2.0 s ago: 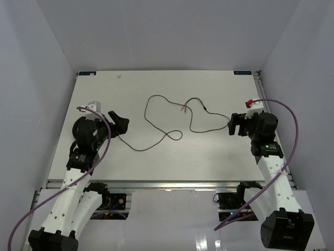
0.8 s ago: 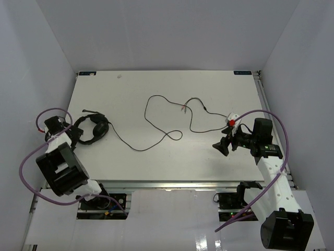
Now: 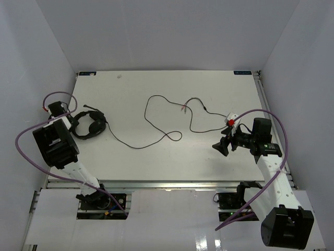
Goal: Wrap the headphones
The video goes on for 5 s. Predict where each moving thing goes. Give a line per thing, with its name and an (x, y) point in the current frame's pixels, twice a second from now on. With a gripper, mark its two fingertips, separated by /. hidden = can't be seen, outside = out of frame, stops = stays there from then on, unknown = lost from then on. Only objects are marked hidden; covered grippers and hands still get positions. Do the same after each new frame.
black wired headphones: (90, 123) (113, 119) (125, 122) (130, 123) (130, 123) (131, 121) (144, 124) (150, 101) (151, 100) (150, 78) (144, 53)
robot's left gripper: (72, 130)/(77, 126) (100, 130)/(102, 129) (112, 132)/(117, 128) (112, 123)/(118, 121) (113, 124)/(119, 123) (114, 127)/(116, 126) (127, 128)/(128, 128) (131, 106)/(133, 106) (134, 107)/(135, 107) (135, 85)/(136, 85) (123, 58)/(124, 58)
robot's right gripper: (212, 145)/(220, 132) (212, 145)/(220, 132) (212, 145)/(220, 132) (212, 145)/(220, 132) (212, 145)/(220, 132) (212, 145)/(220, 132) (207, 148)/(213, 135) (179, 123)/(184, 111) (158, 126)/(160, 113) (156, 152)/(152, 136) (159, 156)/(158, 152)

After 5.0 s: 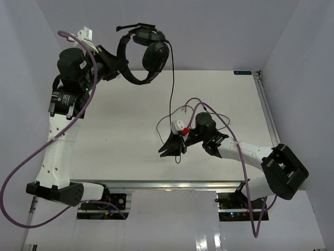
black wired headphones: (144, 53) (106, 35) (131, 59) (167, 90) (162, 108) (165, 120) (167, 117) (175, 94) (181, 75) (182, 60) (169, 38)
robot's left gripper: (125, 61)/(126, 60) (92, 47)/(93, 46) (112, 66)/(113, 65) (146, 85)/(148, 85) (143, 104)/(144, 105) (148, 110)/(149, 110) (150, 107)/(151, 108) (154, 93)/(155, 93) (163, 68)/(164, 68) (162, 60)/(163, 60) (148, 32)/(149, 32)
robot's right gripper: (159, 155)/(157, 151) (167, 153)/(167, 152) (167, 123)/(167, 123) (181, 87)/(181, 87) (200, 67)/(200, 67) (184, 70)/(184, 70) (187, 74)/(187, 74) (182, 89)/(182, 89) (156, 112)/(156, 111) (160, 123)/(159, 120) (157, 140)/(152, 131)

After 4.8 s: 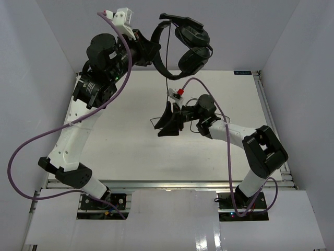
black wired headphones: (182, 47) (144, 22) (126, 37) (111, 52) (106, 49) (110, 65) (128, 84) (147, 107) (160, 125) (168, 132) (172, 137)
robot's left gripper: (158, 44)/(159, 44) (117, 25)/(118, 24) (100, 46)/(102, 46) (92, 62)/(93, 61) (86, 59)/(87, 58) (87, 70)/(88, 70) (105, 88)/(106, 88) (130, 111)/(131, 111) (145, 118)/(146, 118) (154, 124)/(155, 124) (160, 129)/(161, 130)
robot's right gripper: (157, 134)/(154, 127) (155, 153)/(149, 144) (157, 160)/(154, 155) (157, 155)/(156, 149) (162, 151)/(162, 145) (163, 148)/(162, 141) (156, 141)/(155, 134) (168, 116)/(167, 110) (178, 97)/(177, 91) (178, 93)/(179, 87) (176, 93)/(177, 86)

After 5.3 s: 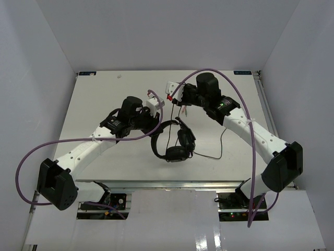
black wired headphones: (174, 140) (174, 131) (172, 120) (172, 127) (172, 128) (173, 128) (174, 124) (179, 102) (180, 74) (160, 43) (123, 32)
robot's left gripper: (162, 130)/(163, 131) (163, 117)/(164, 117) (158, 107)/(159, 108) (158, 115)/(159, 116) (157, 118)/(158, 119) (159, 119)/(160, 119) (159, 116)/(160, 117) (164, 91)/(165, 92) (161, 70)/(163, 70) (129, 31)/(131, 31) (93, 35)/(94, 35)
robot's right gripper: (173, 95)/(175, 89) (177, 108)/(177, 102) (180, 116)/(179, 110) (185, 98)/(187, 91) (188, 94)/(189, 88) (179, 92)/(181, 87) (177, 99)/(178, 95) (165, 117)/(164, 113) (154, 116)/(152, 112) (159, 146)/(156, 141) (162, 155)/(161, 153)

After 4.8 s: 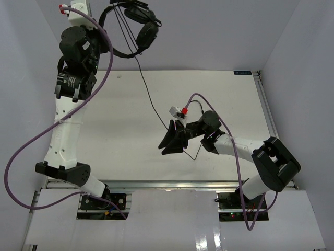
black wired headphones: (130, 28) (110, 41) (108, 63) (134, 102) (154, 124) (159, 124) (167, 106) (169, 109) (170, 126) (175, 135) (176, 133)
robot's left gripper: (103, 30)/(105, 30) (87, 44)/(89, 44) (87, 70)/(88, 70) (120, 106)/(121, 106) (136, 122)/(137, 122) (143, 121)/(144, 121) (151, 104)/(152, 105) (152, 108)/(153, 108) (154, 124)/(155, 124) (159, 125)/(160, 125) (160, 125)/(161, 125)
robot's right gripper: (161, 152)/(158, 147) (164, 155)/(164, 155) (172, 140)/(172, 140) (165, 107)/(165, 107) (176, 83)/(176, 83) (168, 79)/(168, 79) (167, 92)/(167, 91) (168, 85)/(168, 85) (175, 76)/(175, 76) (179, 68)/(179, 68) (191, 67)/(191, 67)

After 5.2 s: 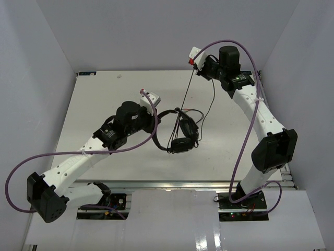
black wired headphones: (176, 131) (180, 127) (184, 116) (189, 91) (195, 60) (162, 31) (141, 46) (144, 84) (158, 120) (169, 129) (175, 136)
robot's left gripper: (160, 120)/(161, 120) (166, 110)/(167, 111) (168, 104)/(169, 105) (170, 78)/(172, 78) (170, 51)/(172, 52) (141, 26)/(143, 26) (113, 41)/(114, 40) (120, 84)/(121, 84) (140, 119)/(141, 119) (153, 121)/(154, 121) (161, 126)/(162, 127)
robot's right gripper: (196, 67)/(196, 67) (191, 75)/(191, 75) (187, 82)/(187, 81) (182, 97)/(182, 97) (175, 105)/(175, 104) (169, 131)/(169, 130) (167, 143)/(167, 142) (172, 114)/(172, 114) (178, 90)/(178, 89) (179, 83)/(179, 83) (179, 82)/(179, 82)

